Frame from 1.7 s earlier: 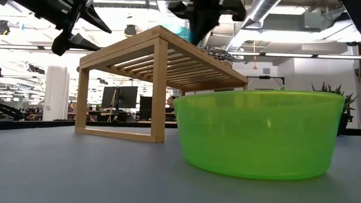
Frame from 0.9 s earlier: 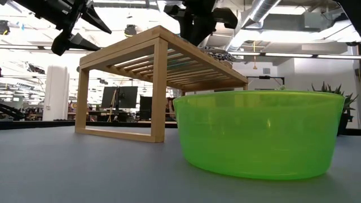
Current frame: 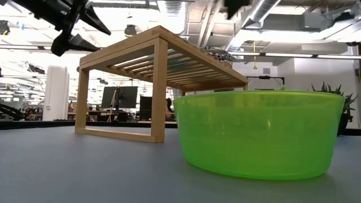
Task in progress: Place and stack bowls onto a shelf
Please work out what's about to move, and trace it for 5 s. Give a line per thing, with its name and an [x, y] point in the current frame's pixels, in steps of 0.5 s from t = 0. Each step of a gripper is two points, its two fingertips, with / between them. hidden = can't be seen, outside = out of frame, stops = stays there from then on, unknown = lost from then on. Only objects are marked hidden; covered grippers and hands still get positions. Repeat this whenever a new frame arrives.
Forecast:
pink bowl: hidden hidden hidden hidden hidden hidden hidden hidden [328, 108] [290, 47] [236, 8]
robot's left gripper: [101, 50]/[110, 34] [99, 54]/[108, 38] [98, 55]/[107, 40] [97, 56]/[106, 42] stops
robot's right gripper: [228, 8]/[230, 21] outside outside outside outside outside outside outside outside [272, 12]/[272, 12] outside

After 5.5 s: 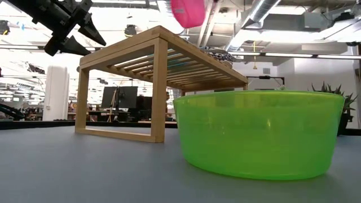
pink bowl: [188, 9] [184, 27] [176, 21] [174, 20] [171, 30] [171, 36] [172, 41] [173, 45] stops
robot's left gripper: [94, 55]/[105, 44] [93, 55]/[105, 45] [94, 59]/[107, 50] [95, 57]/[107, 46] [88, 36]/[97, 22] [87, 36]/[95, 21] [87, 35]/[95, 21] [87, 37]/[95, 23] [88, 38]/[96, 24] [90, 37]/[96, 22] [89, 40]/[95, 25]
robot's right gripper: outside [197, 19]/[197, 19] [196, 16]/[196, 16] [195, 20]/[195, 20] [191, 28]/[191, 28] [191, 32]/[190, 32] [193, 33]/[186, 31] [215, 2]/[213, 11] outside outside outside

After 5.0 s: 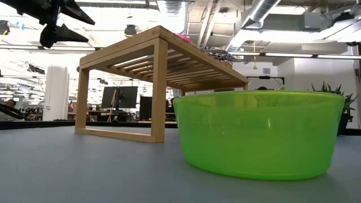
green bowl: [259, 134] [259, 134] [259, 134] [254, 133] [243, 131] [240, 91] [222, 31] [186, 4] [177, 15] [174, 28] [173, 34]
robot's left gripper: [89, 40]/[95, 25] [87, 43]/[94, 29] [86, 46]/[92, 32] [86, 46]/[93, 32] [85, 48]/[92, 33] [85, 47]/[92, 33] [84, 48]/[92, 33] stops
robot's right gripper: outside outside/[302, 51] outside/[311, 86] [352, 97]/[299, 100] [347, 137]/[298, 133] [280, 93]/[278, 93] outside outside [177, 12]/[177, 12] [180, 19]/[179, 20] [176, 18]/[174, 19]

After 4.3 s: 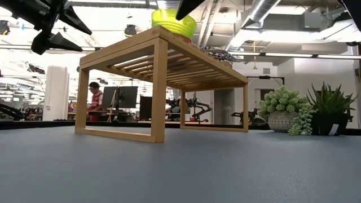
green bowl: [174, 25] [173, 31] [173, 38] [173, 41] stops
robot's left gripper: [83, 50]/[91, 35] [83, 50]/[91, 35] [83, 50]/[91, 35] [83, 50]/[91, 35] [82, 52]/[90, 38] [81, 53]/[89, 39] [80, 54]/[88, 40] [77, 58]/[86, 44] stops
robot's right gripper: [180, 18]/[180, 18] [175, 18]/[174, 19] [178, 19]/[177, 20] [181, 13]/[178, 16] outside outside outside outside outside outside outside

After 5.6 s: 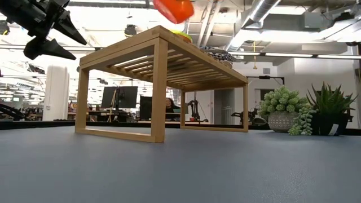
orange bowl: [173, 6] [171, 14] [170, 22] [181, 24] [179, 24] [178, 21] [176, 21] [175, 30] [175, 37] stops
robot's left gripper: [76, 58]/[86, 45] [76, 59]/[86, 45] [76, 59]/[86, 46] [76, 59]/[86, 46] [76, 59]/[86, 46] [75, 59]/[86, 46] [75, 59]/[86, 46] [75, 59]/[86, 46] [77, 58]/[86, 44] [83, 50]/[91, 33] [81, 11]/outside
robot's right gripper: outside [174, 32]/[174, 32] [173, 21]/[172, 21] [188, 23]/[188, 23] [186, 23]/[185, 23] [186, 20]/[185, 20] [184, 20]/[183, 20] [186, 22]/[183, 22] outside outside outside

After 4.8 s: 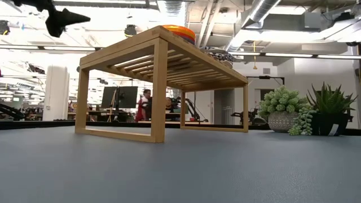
robot's left gripper: [91, 20]/outside [77, 9]/outside [92, 44]/[80, 20] [91, 53]/[77, 29] [92, 56]/[78, 36] stops
robot's right gripper: outside outside outside/[284, 7] outside [290, 34]/[285, 42] [287, 49]/[283, 56] stops

